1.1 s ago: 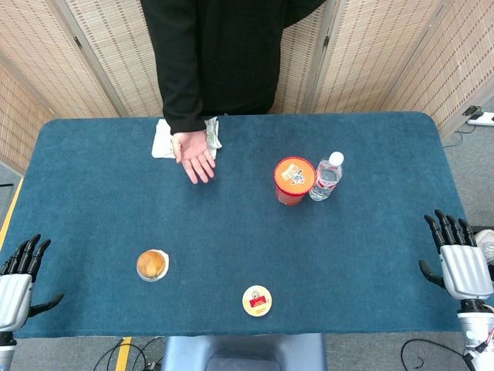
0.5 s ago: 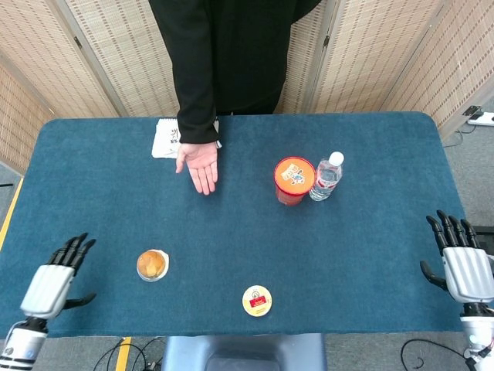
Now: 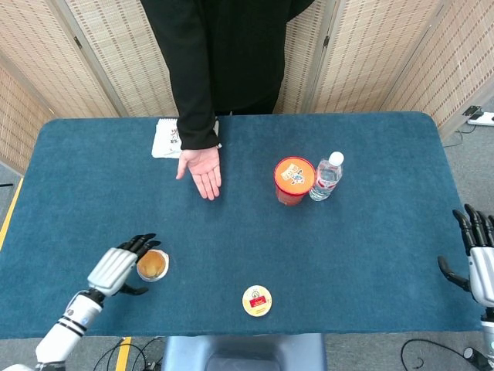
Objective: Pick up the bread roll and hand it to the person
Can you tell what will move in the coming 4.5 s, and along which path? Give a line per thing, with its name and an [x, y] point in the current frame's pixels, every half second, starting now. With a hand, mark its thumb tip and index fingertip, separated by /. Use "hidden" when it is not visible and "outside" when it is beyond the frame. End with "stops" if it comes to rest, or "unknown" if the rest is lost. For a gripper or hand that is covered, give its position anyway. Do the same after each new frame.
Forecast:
golden bread roll in white cup: [153, 265] [153, 265] [153, 266] [156, 266] [167, 240] [193, 207] [197, 195] [200, 204] [201, 199] [198, 193]
left robot hand: [147, 290]/[161, 243] [158, 286]/[171, 244] [155, 283]/[166, 248] [156, 279]/[162, 253] [166, 254]/[174, 226] [193, 220]/[201, 192] [196, 208]/[206, 180] [195, 221]/[213, 178] [165, 240]/[178, 189] [88, 281]/[84, 226]
right robot hand: [440, 257]/[454, 210] [449, 265]/[466, 217] [454, 270]/[472, 222] [454, 270]/[474, 222] [458, 271]/[479, 223] [453, 268]/[470, 220] [453, 267]/[469, 219] [445, 271]/[457, 223] [433, 275]/[441, 226] [422, 274]/[425, 226]
person's hand: [178, 179]/[205, 198] [170, 179]/[201, 201] [166, 179]/[199, 201] [164, 181]/[197, 203] [162, 184]/[196, 207] [161, 187]/[194, 211] [165, 191]/[195, 214] [170, 197]/[194, 216] [172, 198]/[193, 210] [171, 192]/[191, 204]

